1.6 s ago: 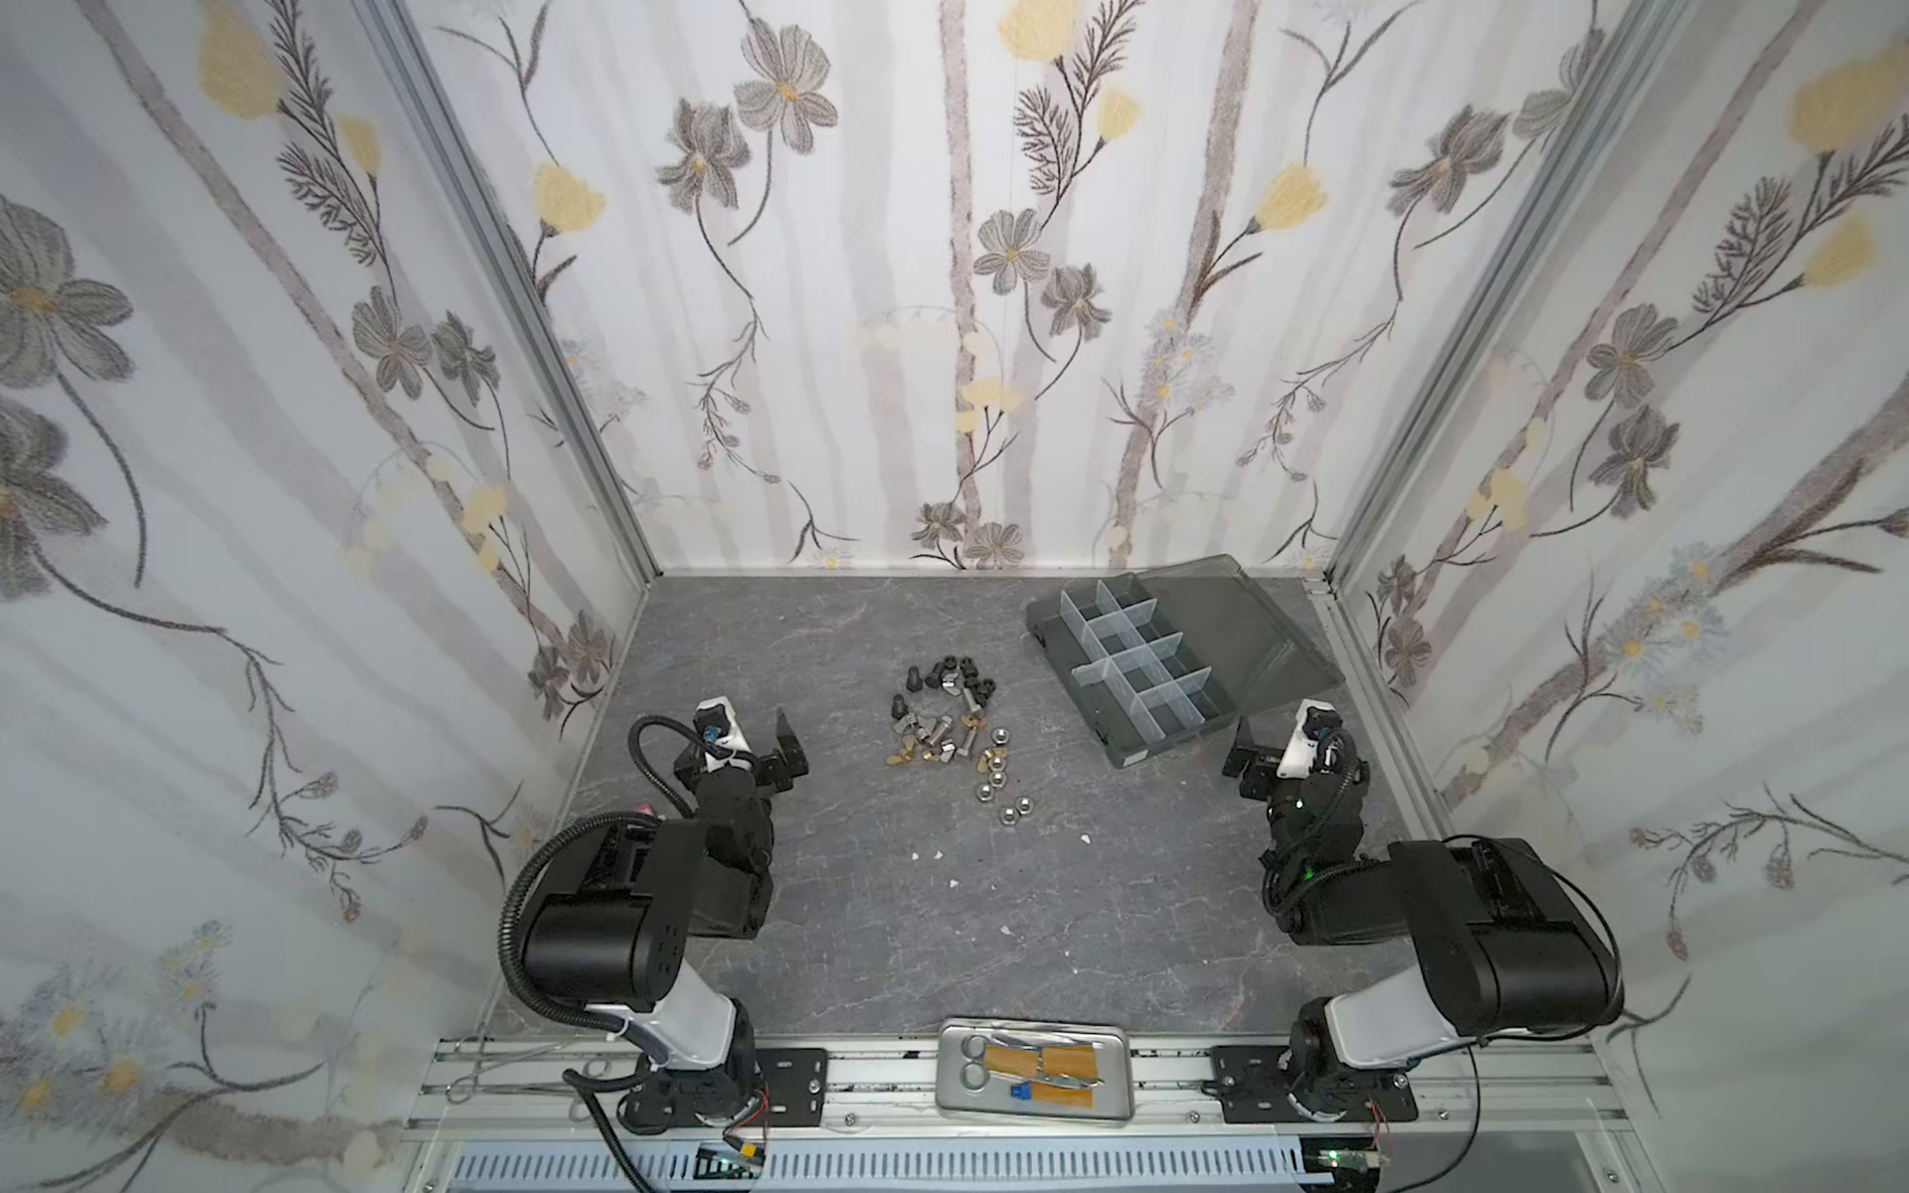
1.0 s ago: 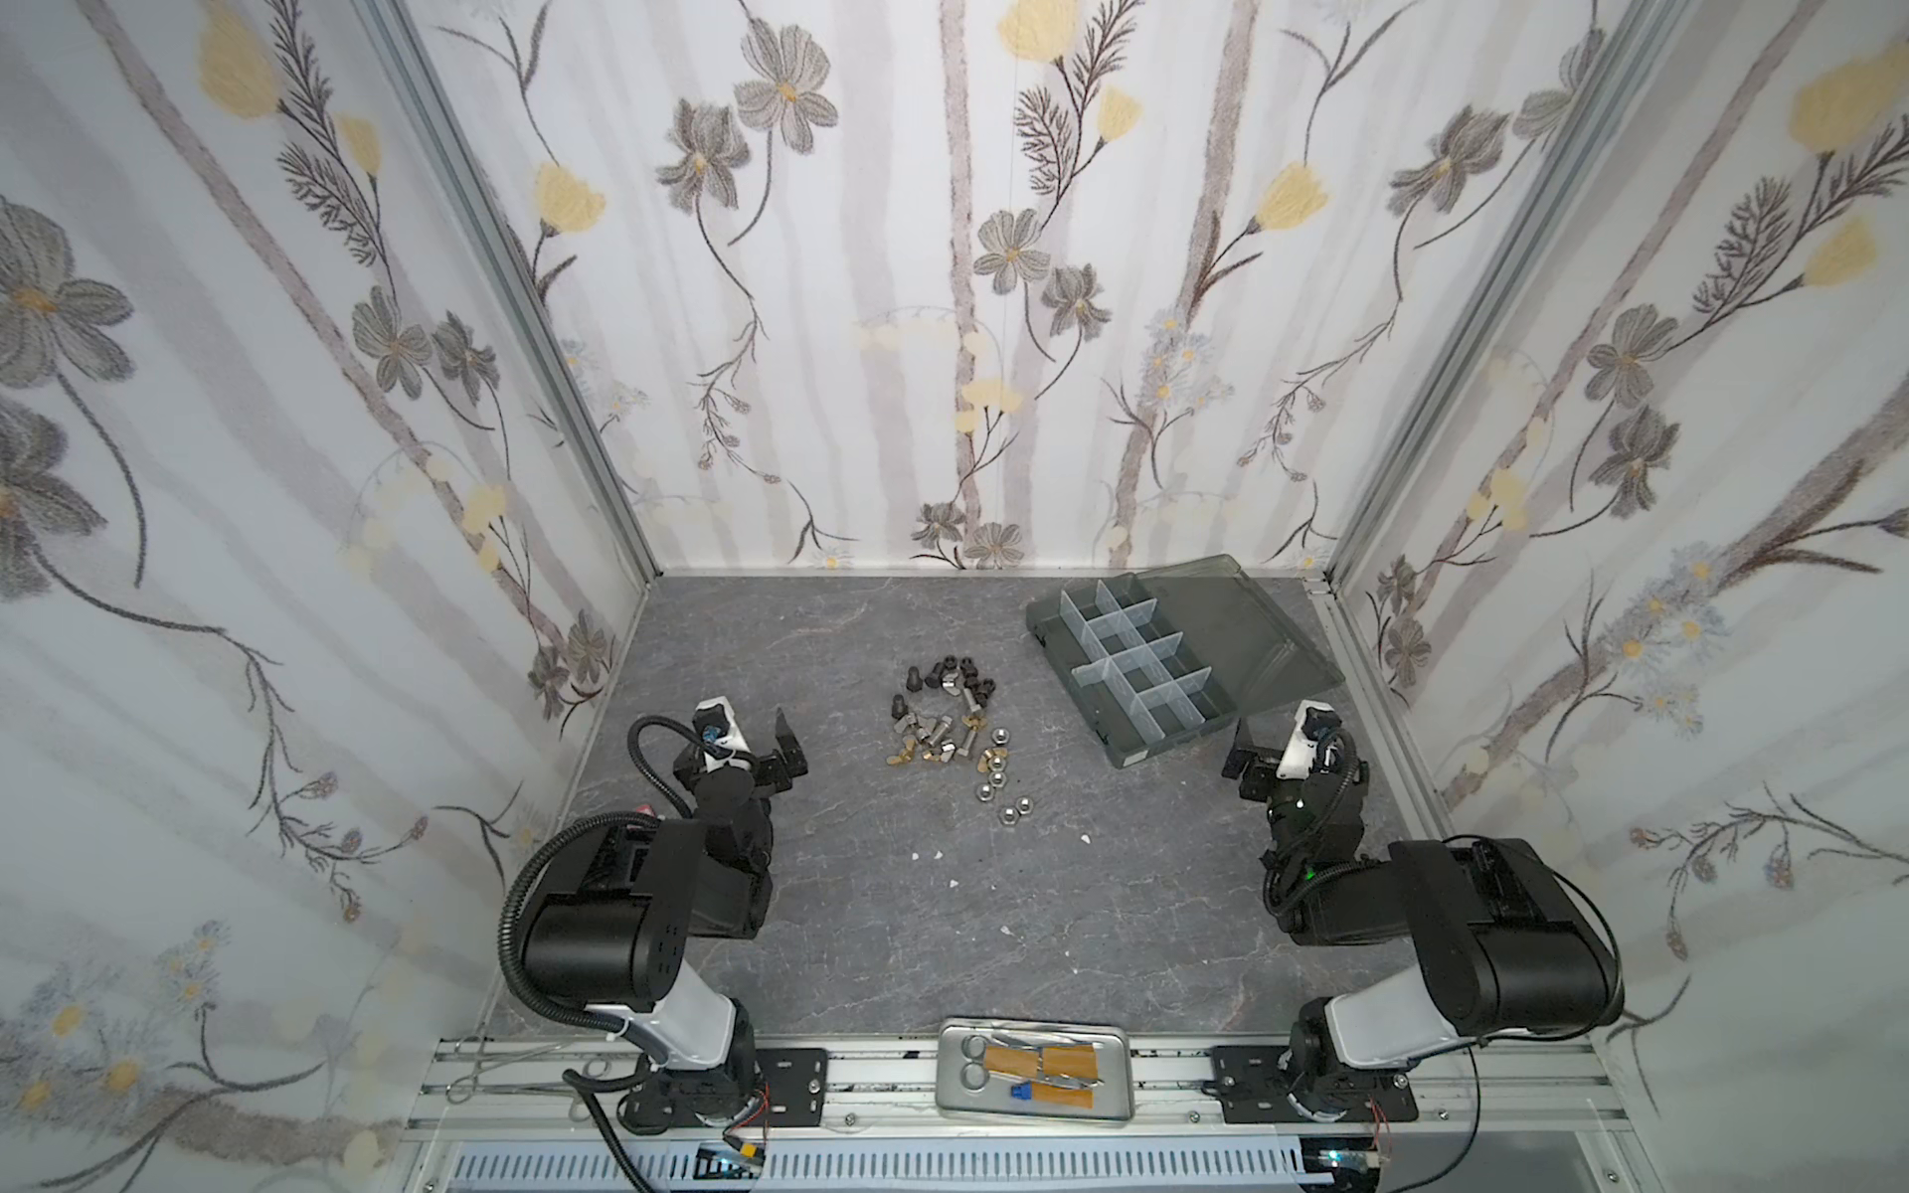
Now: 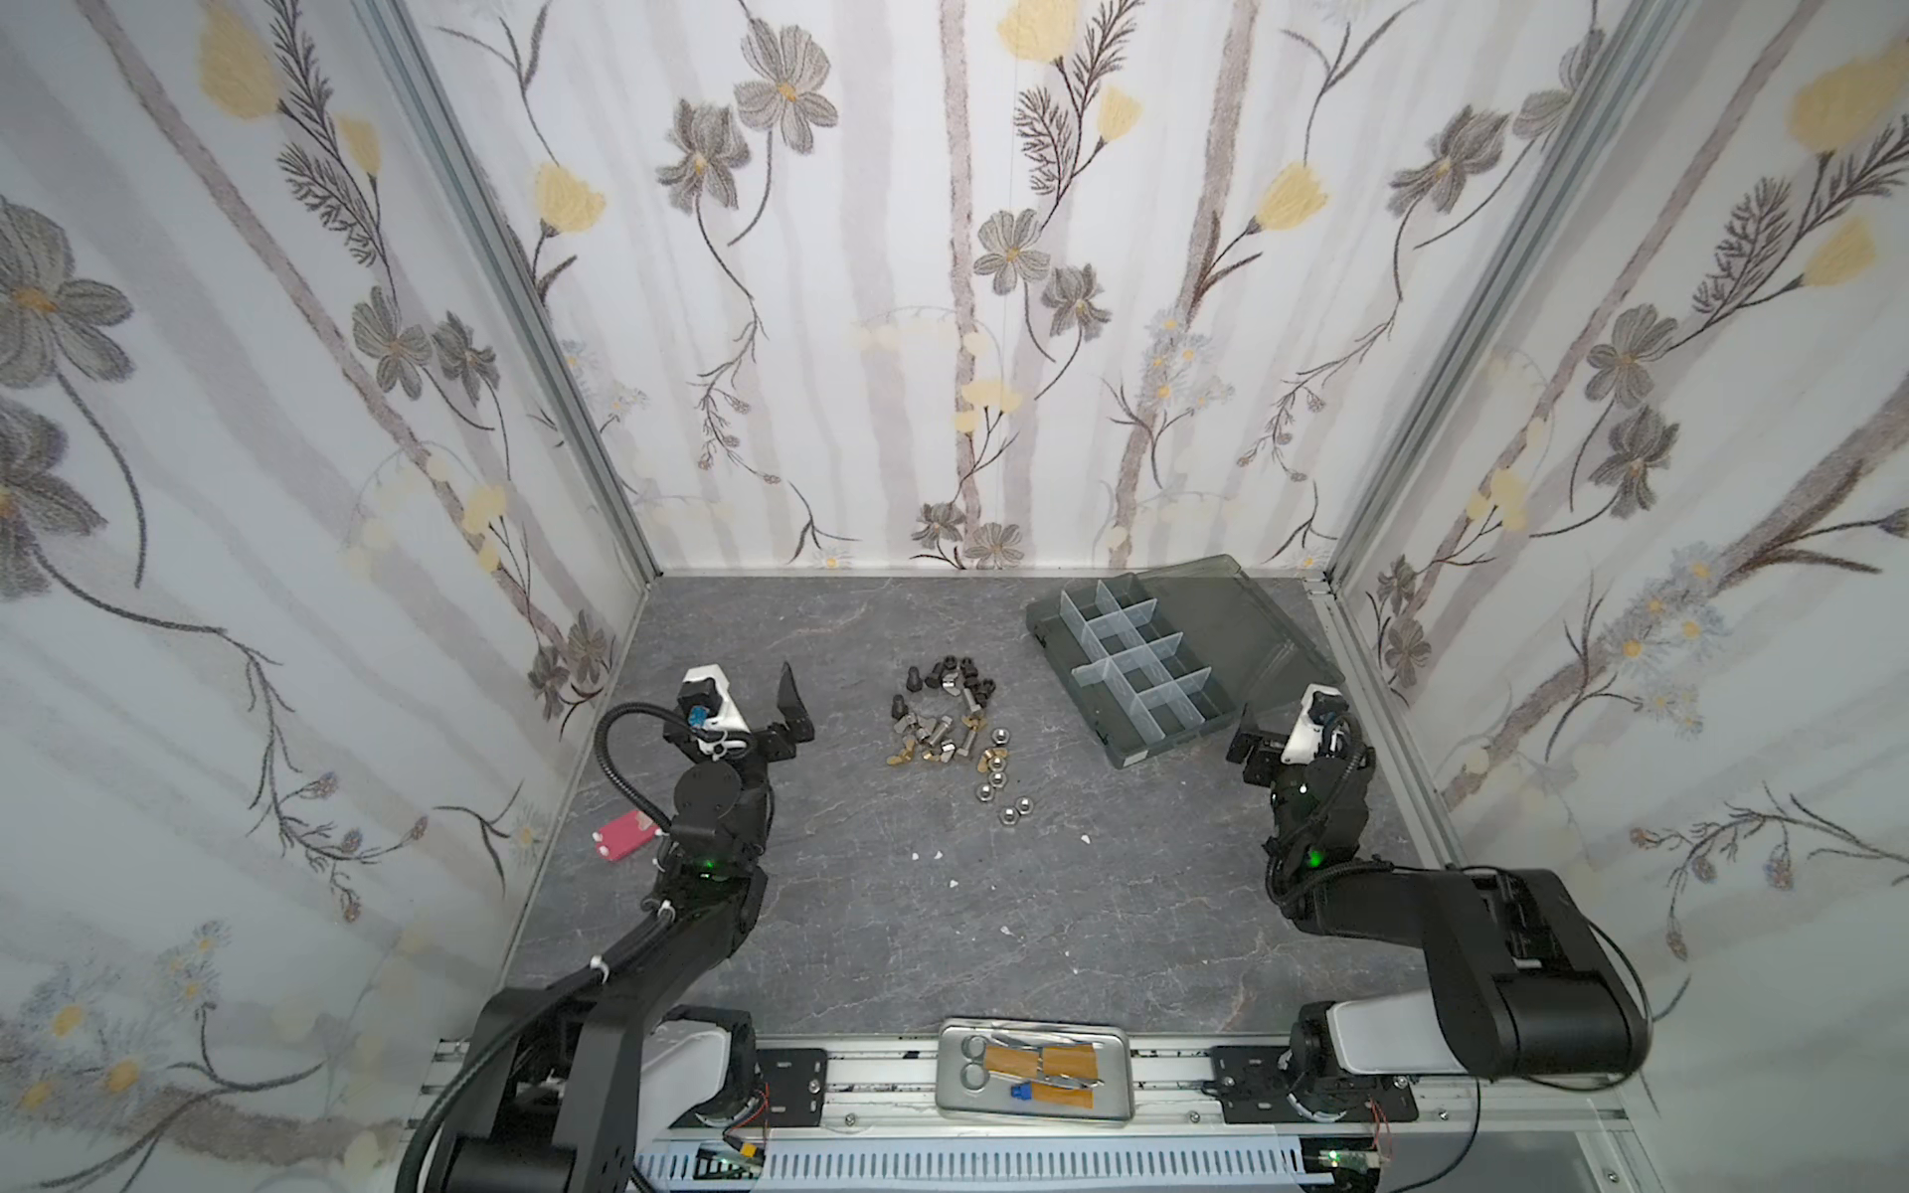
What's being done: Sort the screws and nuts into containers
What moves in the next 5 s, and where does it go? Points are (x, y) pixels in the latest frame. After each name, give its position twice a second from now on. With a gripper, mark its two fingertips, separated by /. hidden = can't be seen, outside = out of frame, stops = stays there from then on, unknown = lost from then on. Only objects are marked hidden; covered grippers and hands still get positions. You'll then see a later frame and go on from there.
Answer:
robot's left gripper: (703, 682)/(785, 668) (822, 637)/(895, 633) (875, 745)/(942, 754) (885, 755)/(953, 770) (888, 743)/(956, 760) (889, 739)/(957, 755) (888, 723)/(957, 739) (906, 683)/(975, 698) (910, 681)/(979, 698) (902, 684)/(973, 700) (850, 745)/(920, 749)
robot's right gripper: (1247, 705)/(1323, 719) (1069, 651)/(1114, 645) (1014, 768)/(1044, 752) (1014, 804)/(1040, 789) (1028, 815)/(1051, 801) (1026, 808)/(1041, 799) (1039, 767)/(1050, 762) (1149, 670)/(1162, 670) (1212, 690)/(1226, 692) (1196, 671)/(1221, 674) (986, 807)/(1007, 791)

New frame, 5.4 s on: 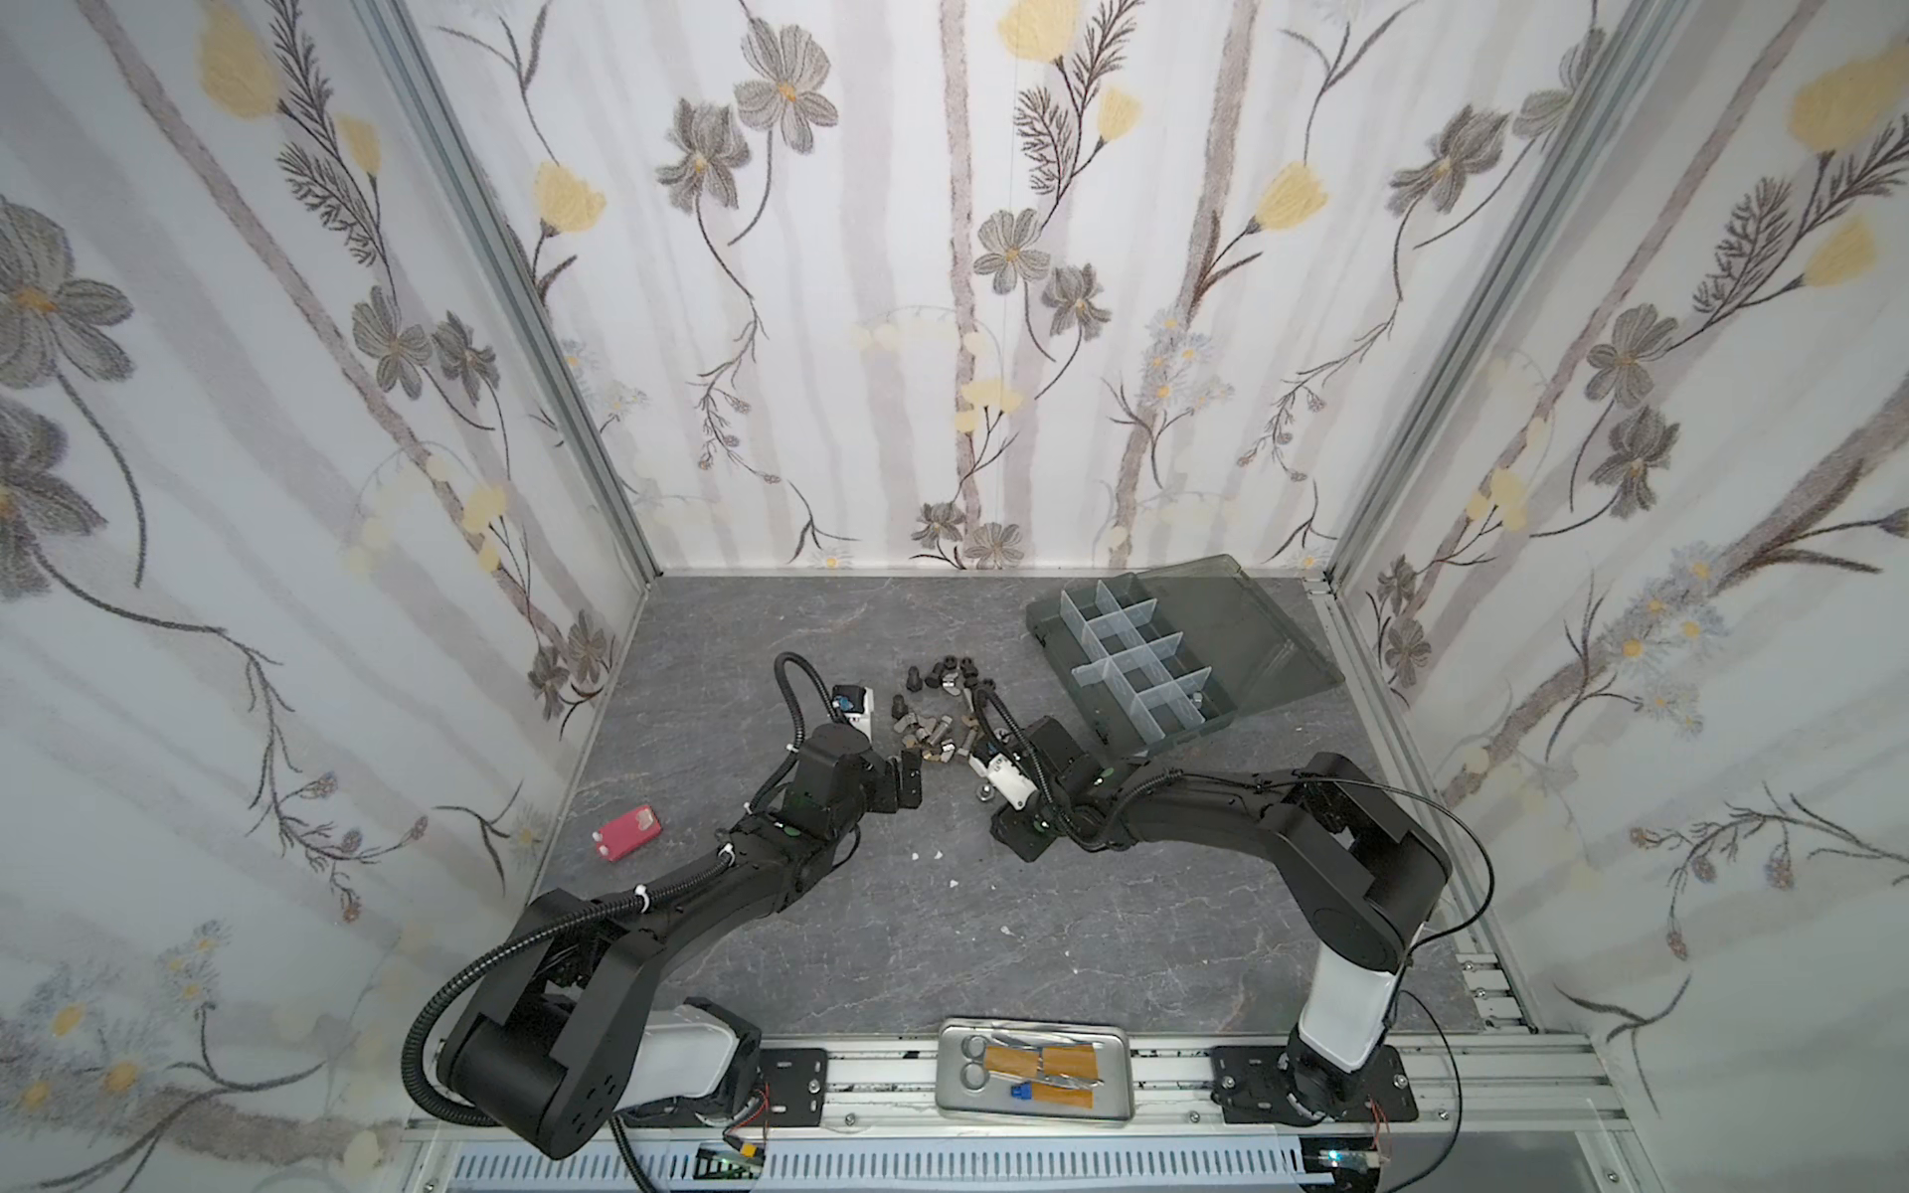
robot's left gripper: (849, 750)/(919, 754) (857, 739)/(927, 743) (989, 660)/(1049, 699) (1019, 691)/(1073, 734) (995, 681)/(1055, 720) (884, 674)/(952, 686) (820, 742)/(888, 734) (832, 743)/(897, 735) (847, 738)/(910, 731) (858, 731)/(922, 726) (860, 726)/(923, 721)
robot's right gripper: (995, 833)/(1015, 814) (1007, 823)/(1016, 814) (1105, 684)/(1118, 683) (1222, 691)/(1235, 693) (1209, 694)/(1236, 699) (1104, 663)/(1140, 660) (971, 789)/(992, 771) (990, 780)/(1007, 767) (991, 781)/(1007, 770) (1004, 781)/(1020, 771) (1015, 775)/(1036, 763)

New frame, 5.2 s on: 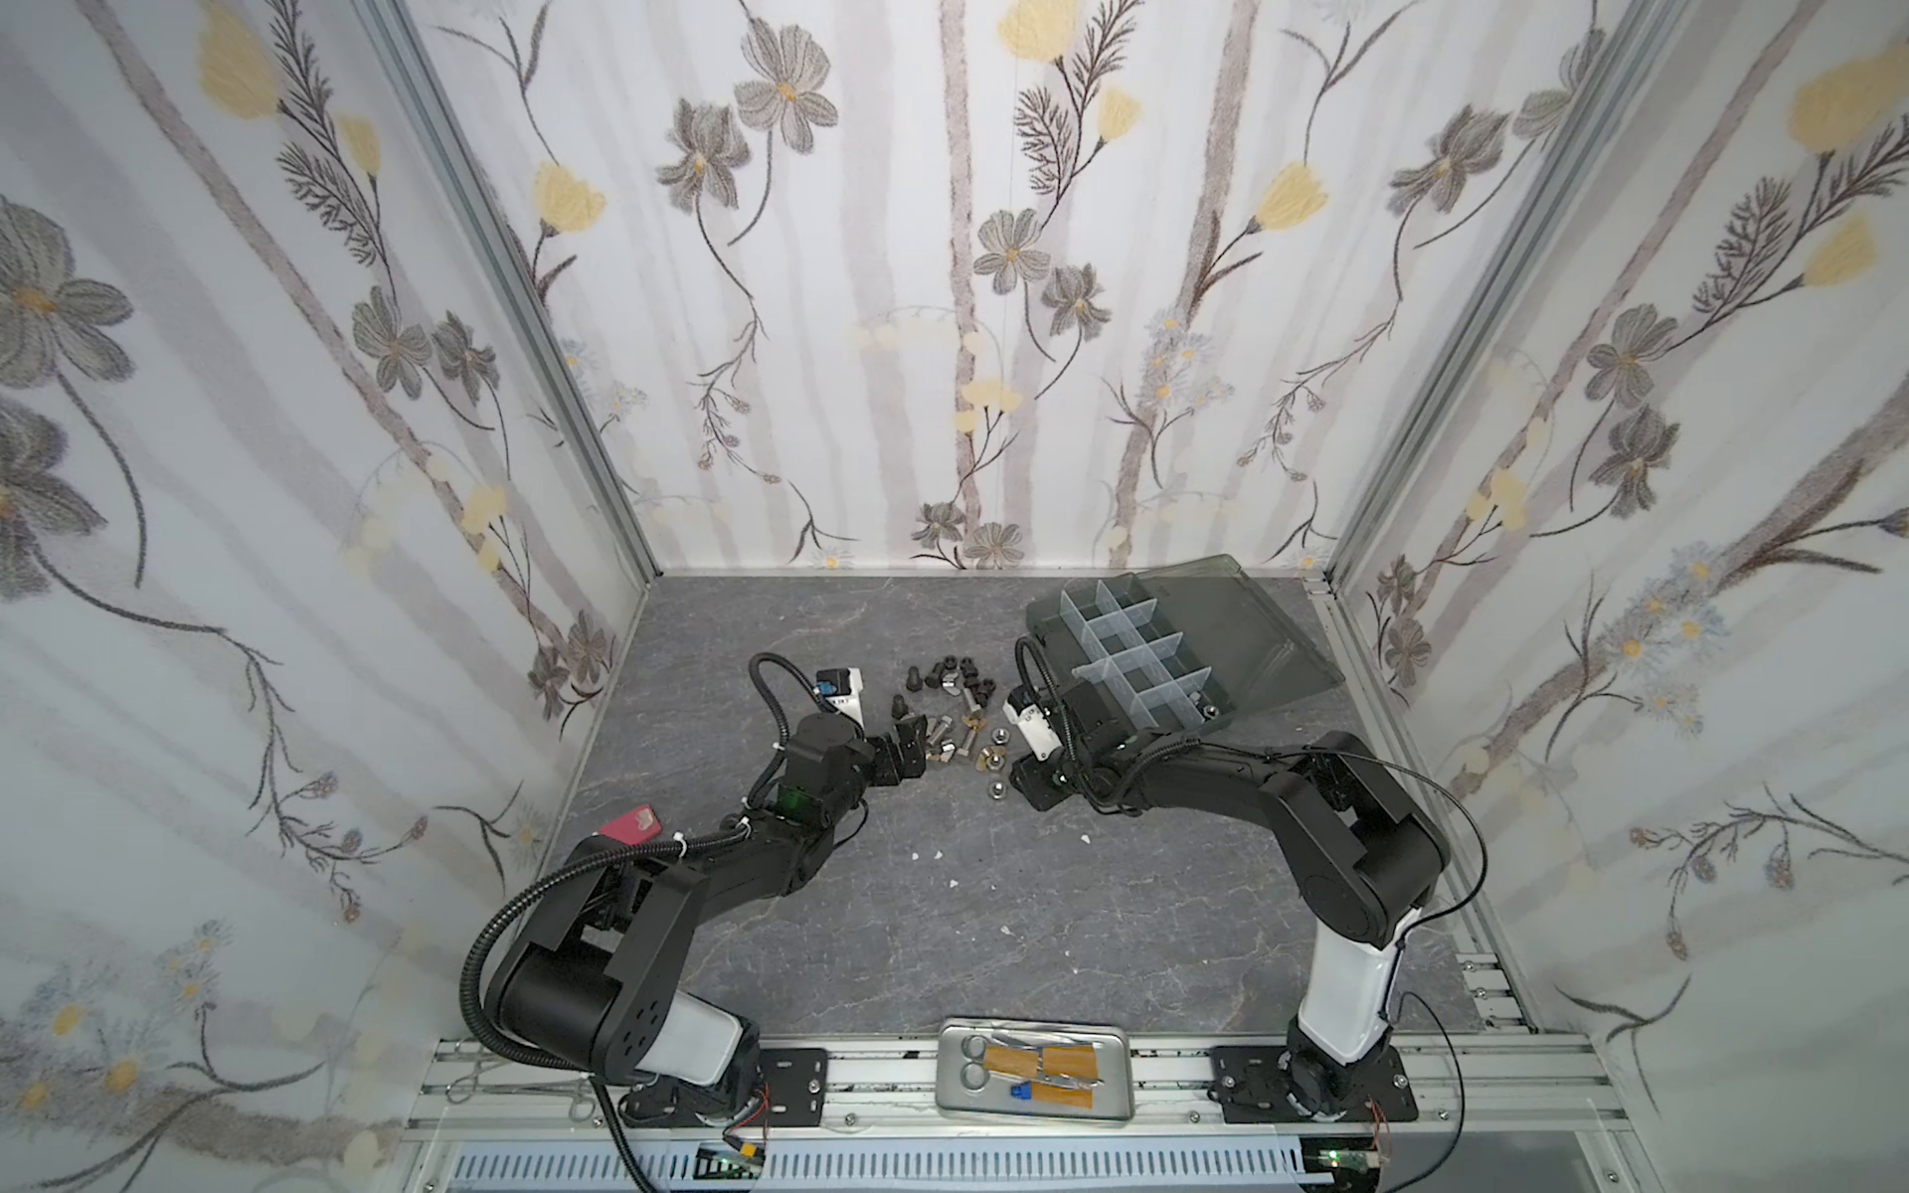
robot's left gripper: (860, 726)/(924, 722) (863, 724)/(927, 722) (915, 661)/(980, 676) (1005, 670)/(1061, 708) (993, 687)/(1050, 721) (944, 674)/(1005, 697) (853, 681)/(917, 676) (856, 687)/(919, 680) (862, 689)/(924, 681) (865, 692)/(927, 685) (993, 659)/(1054, 694)
robot's right gripper: (1012, 781)/(1036, 768) (1017, 775)/(1029, 768) (1049, 705)/(1060, 701) (1199, 674)/(1212, 675) (1216, 692)/(1231, 695) (1176, 670)/(1212, 674) (993, 702)/(1020, 694) (989, 733)/(1015, 723) (998, 732)/(1017, 724) (1019, 735)/(1030, 730) (1110, 664)/(1123, 663)

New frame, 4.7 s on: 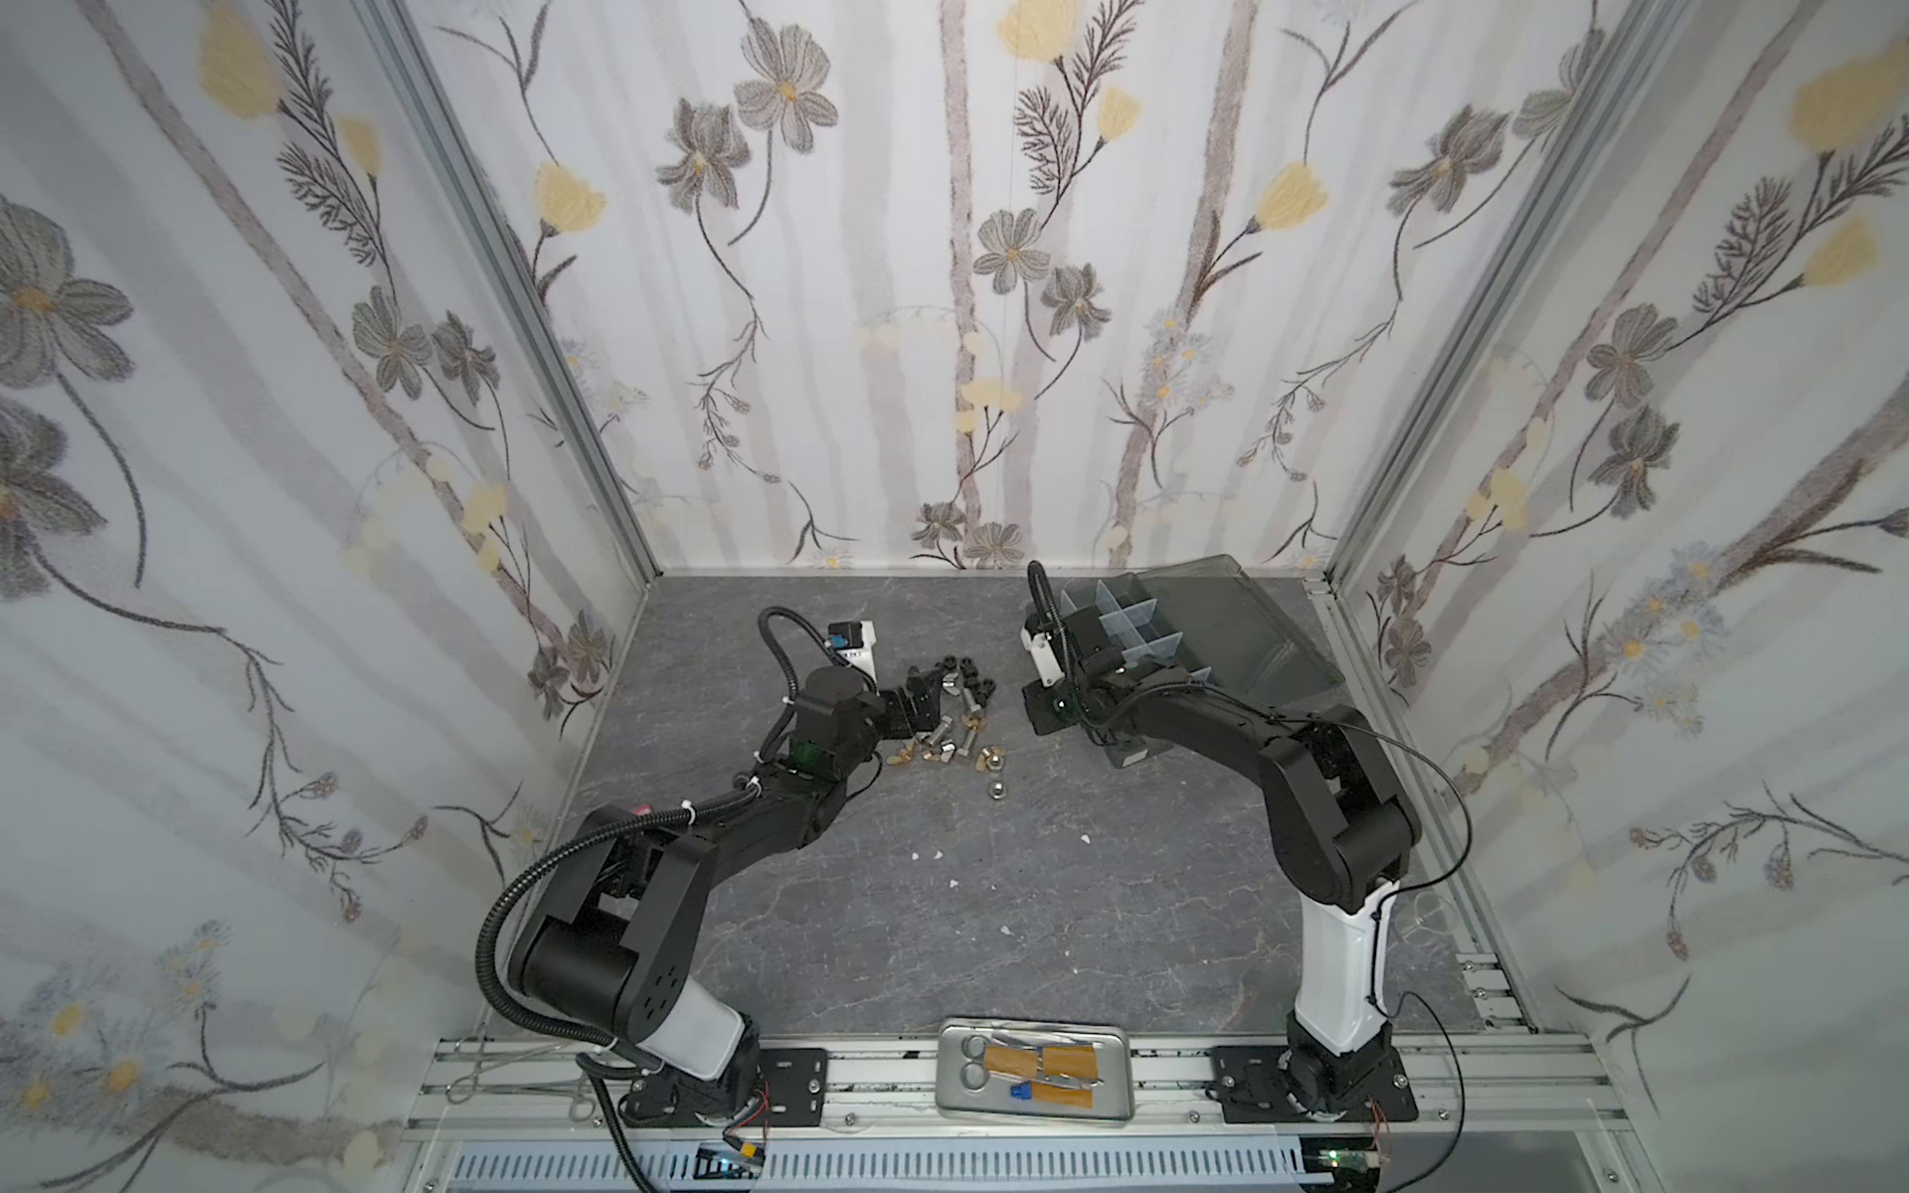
robot's left gripper: (878, 679)/(940, 675) (1029, 695)/(1084, 741) (1047, 691)/(1100, 737) (930, 677)/(993, 697) (845, 720)/(908, 711) (850, 714)/(912, 705) (861, 712)/(922, 704) (948, 702)/(1002, 738) (1070, 705)/(1113, 760) (1077, 707)/(1122, 760) (939, 697)/(994, 727)
robot's right gripper: (1032, 706)/(1044, 702) (1182, 672)/(1195, 674) (1203, 697)/(1219, 699) (1117, 665)/(1149, 663) (977, 734)/(1004, 721) (989, 769)/(1013, 756) (994, 763)/(1006, 756) (1027, 704)/(1039, 700) (1175, 675)/(1188, 677) (1200, 693)/(1226, 697) (1074, 692)/(1103, 684)

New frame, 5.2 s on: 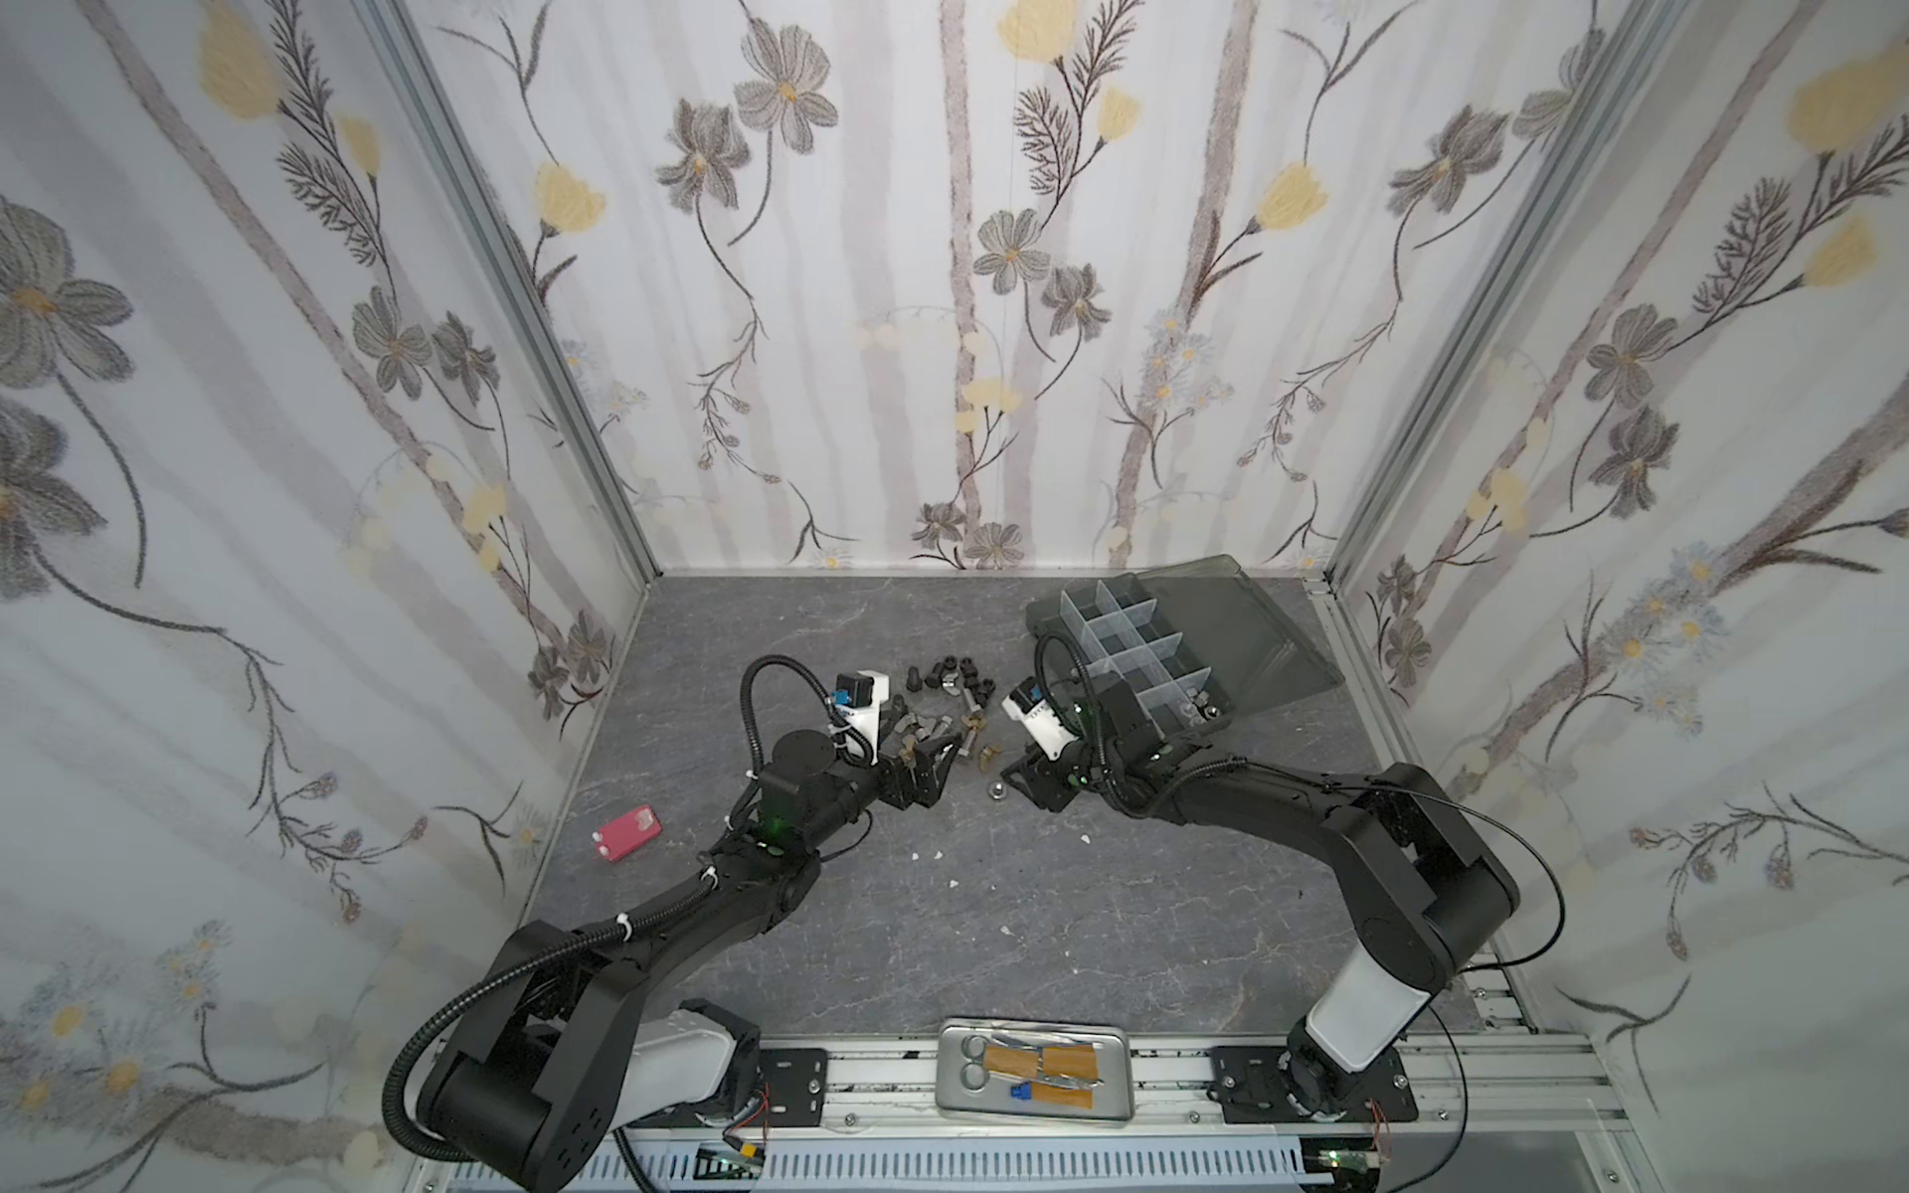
robot's left gripper: (899, 715)/(958, 736) (886, 730)/(947, 745) (891, 730)/(951, 744) (894, 729)/(954, 741) (966, 703)/(1018, 738) (1042, 687)/(1091, 728) (1025, 686)/(1078, 725) (942, 669)/(1006, 693) (856, 705)/(922, 705) stops
robot's right gripper: (1006, 773)/(1029, 753) (984, 805)/(1006, 777) (987, 803)/(1002, 784) (989, 794)/(997, 784) (1031, 721)/(1041, 714) (1191, 664)/(1203, 666) (1202, 681)/(1221, 685) (1120, 668)/(1147, 668) (988, 722)/(1012, 707) (984, 762)/(1007, 750) (971, 754)/(988, 747)

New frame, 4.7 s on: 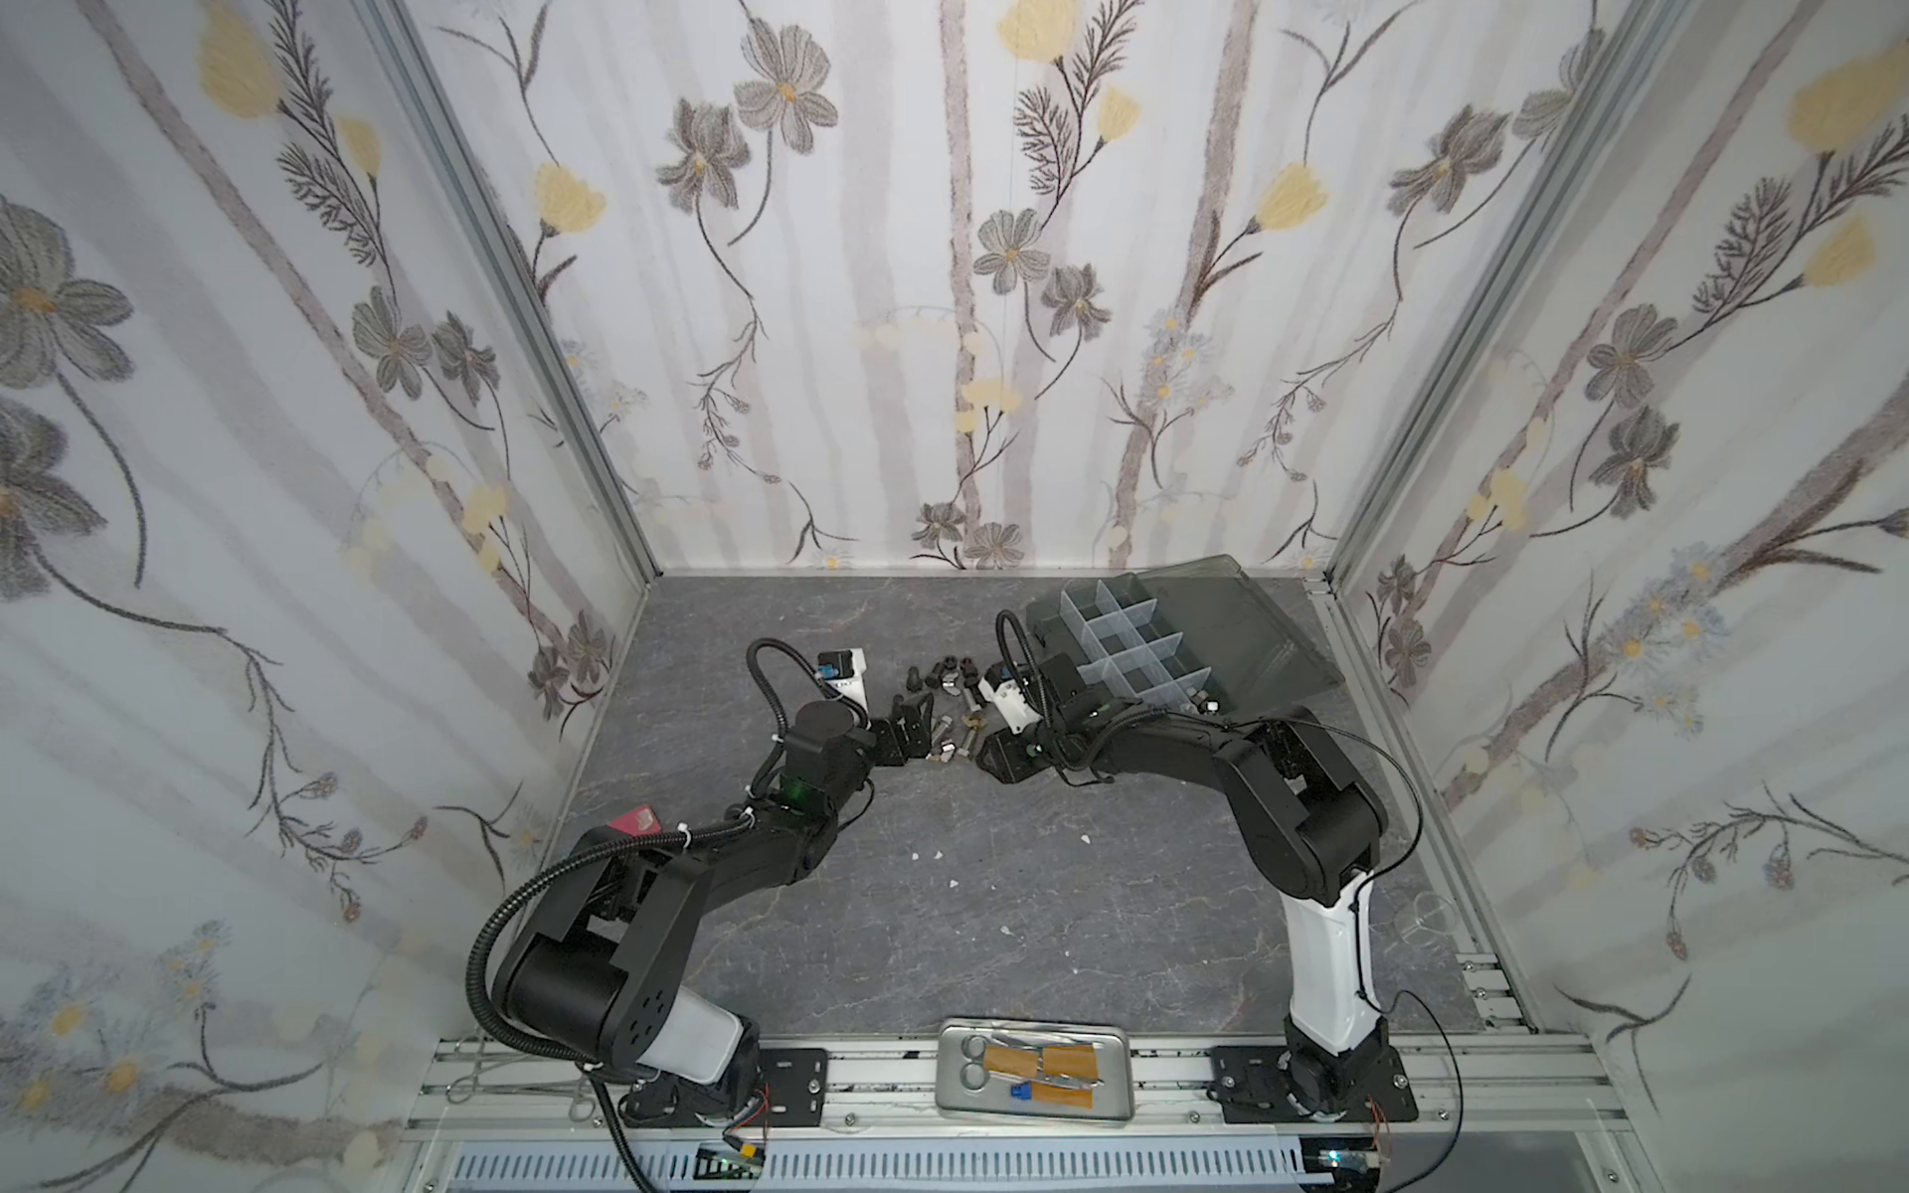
robot's left gripper: (866, 700)/(929, 697) (866, 700)/(929, 697) (867, 701)/(930, 699) (870, 697)/(932, 694) (930, 671)/(990, 690) (963, 674)/(1019, 699) (964, 674)/(1020, 698) (932, 664)/(992, 683) (859, 701)/(922, 701) stops
robot's right gripper: (979, 764)/(1003, 752) (970, 750)/(986, 743) (975, 754)/(989, 746) (988, 751)/(995, 747) (1057, 677)/(1064, 676) (1148, 684)/(1155, 684) (1166, 703)/(1176, 704) (1113, 677)/(1131, 676) (988, 707)/(1004, 701) (965, 723)/(984, 715) (967, 722)/(979, 716)

